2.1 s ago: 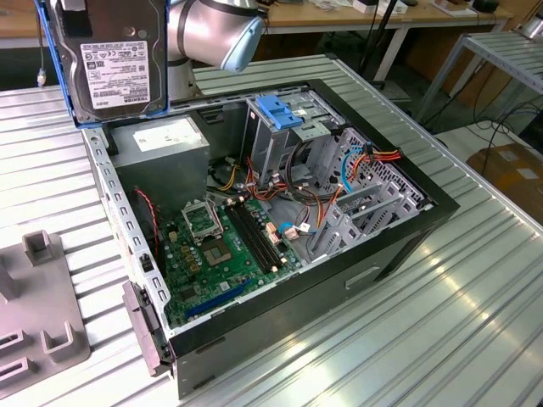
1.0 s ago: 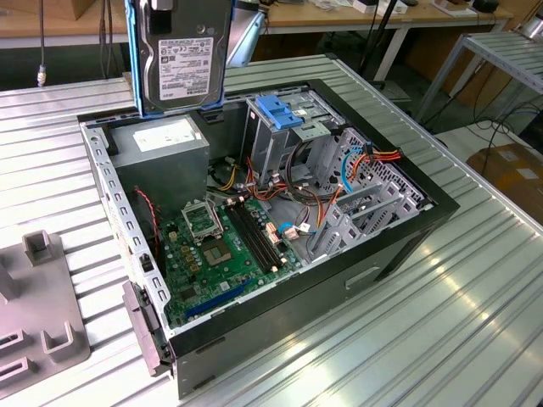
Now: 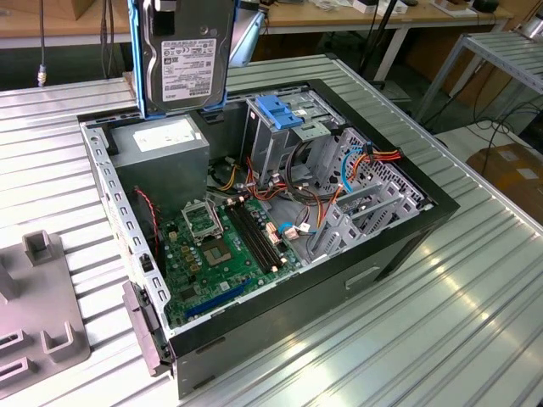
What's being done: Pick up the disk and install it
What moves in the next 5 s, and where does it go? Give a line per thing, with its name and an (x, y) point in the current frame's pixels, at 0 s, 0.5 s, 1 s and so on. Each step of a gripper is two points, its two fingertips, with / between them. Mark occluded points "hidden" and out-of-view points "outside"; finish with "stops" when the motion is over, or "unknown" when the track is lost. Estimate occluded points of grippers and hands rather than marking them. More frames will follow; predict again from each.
hard disk in blue caddy: (182, 44) (183, 45) (183, 45) (184, 46) (185, 46) (187, 46) (190, 46) (194, 45) (199, 45) (204, 44) (208, 44)
gripper: (154, 22)/(163, 35) (154, 22)/(163, 36) (154, 22)/(164, 36) (155, 23)/(164, 37) (156, 23)/(165, 37) (157, 23)/(167, 37) (161, 23)/(170, 37) (165, 23)/(175, 36) (172, 22)/(181, 36) (177, 22)/(187, 35) (186, 21)/(196, 35)

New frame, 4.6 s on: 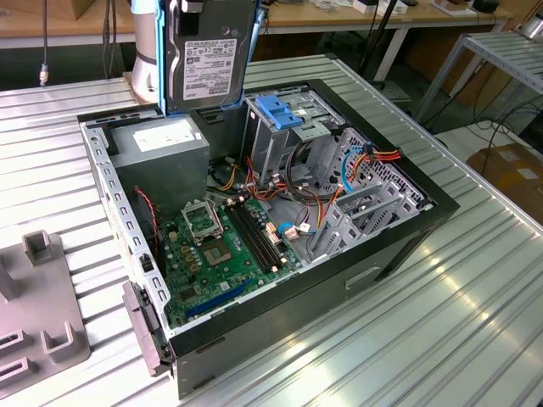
hard disk in blue caddy: (204, 44) (208, 44) (212, 44) (216, 43) (220, 43) (221, 44) (224, 47) (226, 49) (228, 51) stops
gripper: (179, 22)/(188, 35) (187, 21)/(197, 34) (192, 21)/(202, 34) (195, 21)/(205, 34) (195, 21)/(205, 34) (195, 21)/(205, 34) (198, 23)/(208, 36) (201, 27)/(211, 40) (203, 29)/(214, 42) stops

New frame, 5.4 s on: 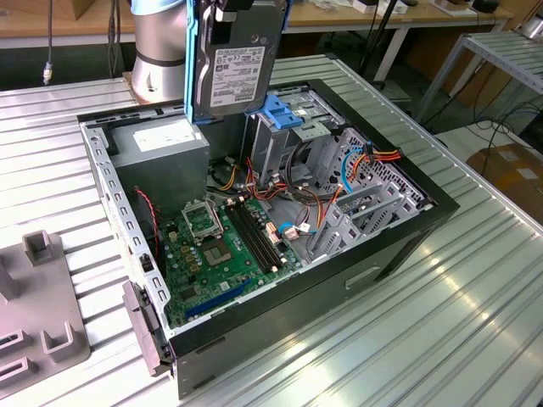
hard disk in blue caddy: (233, 53) (238, 52) (243, 51) (248, 51) (252, 51) (254, 53) (256, 54) (258, 55) (260, 57) (263, 59) (265, 62)
gripper: (208, 30)/(219, 43) (212, 29)/(223, 43) (218, 29)/(229, 42) (227, 28)/(238, 42) (229, 28)/(240, 41) (229, 28)/(240, 41) (231, 28)/(242, 41) (235, 31)/(246, 44) (238, 35)/(250, 48) (240, 37)/(252, 51) (243, 40)/(255, 54)

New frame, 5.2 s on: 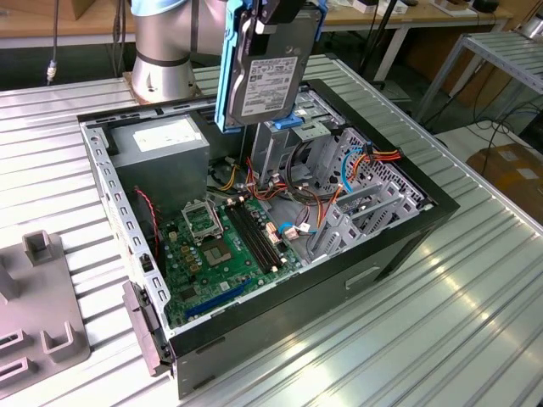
hard disk in blue caddy: (266, 63) (272, 68) (279, 74) (285, 79) (289, 81) (293, 84) (296, 87) (301, 90) (309, 94) (316, 98) (324, 101)
gripper: (244, 40)/(256, 54) (251, 44)/(263, 58) (259, 52)/(272, 66) (264, 56)/(277, 71) (269, 60)/(282, 75) (273, 63)/(287, 78) (277, 64)/(291, 80) (282, 66)/(296, 82) (290, 70)/(305, 86) (296, 75)/(311, 91) (301, 79)/(315, 95)

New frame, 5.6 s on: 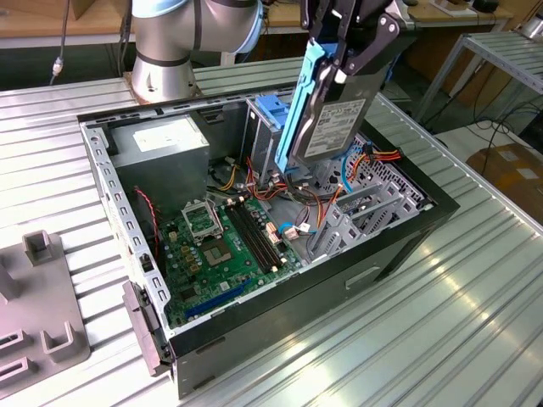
hard disk in blue caddy: (333, 106) (341, 108) (348, 110) (355, 111) (360, 114) (366, 118) (372, 124) (379, 131) (386, 138) (390, 145) (390, 151)
gripper: (315, 83)/(329, 99) (323, 86)/(338, 102) (334, 88)/(349, 103) (340, 88)/(355, 104) (345, 92)/(360, 108) (350, 95)/(366, 111) (357, 97)/(373, 113) (369, 102)/(385, 117) (376, 115)/(391, 131) (381, 121)/(396, 137) (381, 129)/(397, 144)

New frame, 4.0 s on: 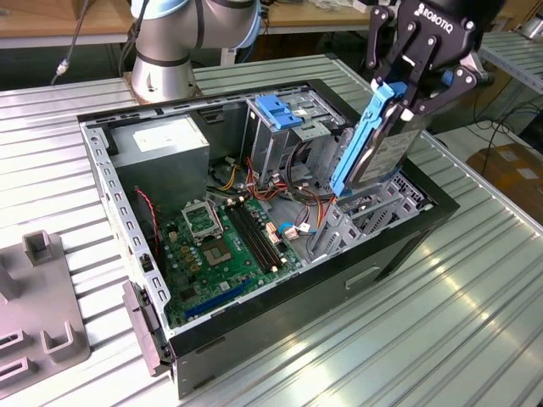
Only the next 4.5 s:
hard disk in blue caddy: (386, 138) (390, 145) (390, 151) (390, 156) (390, 161) (388, 164) (384, 170) (376, 187) (373, 192) (372, 194)
gripper: (376, 115)/(391, 131) (381, 121)/(396, 137) (381, 129)/(397, 144) (383, 134)/(399, 150) (382, 137)/(397, 153) (381, 140)/(395, 155) (379, 143)/(393, 158) (366, 166)/(379, 181) (363, 172)/(375, 186) (361, 173)/(374, 188)

